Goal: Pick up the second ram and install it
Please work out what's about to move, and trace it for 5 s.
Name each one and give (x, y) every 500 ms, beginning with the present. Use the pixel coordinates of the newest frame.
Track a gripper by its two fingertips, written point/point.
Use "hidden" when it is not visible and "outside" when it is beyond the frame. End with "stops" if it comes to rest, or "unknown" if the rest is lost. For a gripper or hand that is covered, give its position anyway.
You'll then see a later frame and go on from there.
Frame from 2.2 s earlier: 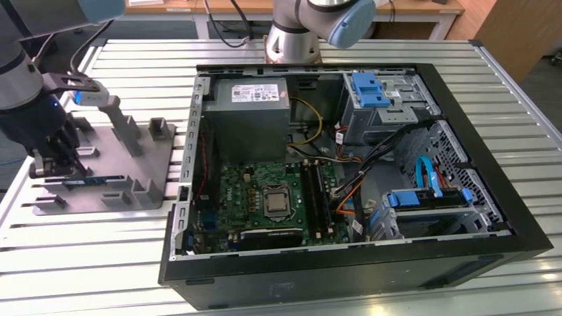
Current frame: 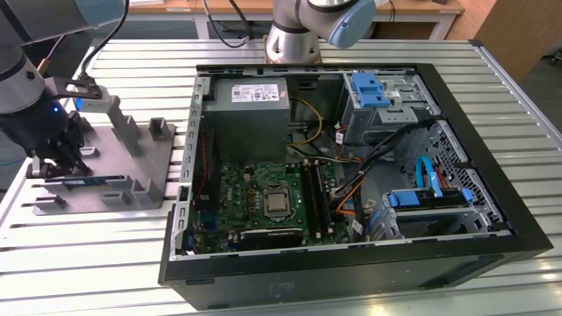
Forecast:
gripper: (85, 176)/(85, 176) (87, 172)/(83, 181) (88, 170)/(83, 183) (88, 172)/(84, 184) (91, 173)/(88, 186) (94, 174)/(91, 186) (96, 176)/(93, 189) (96, 177)/(93, 189) (96, 180)/(94, 185) stops

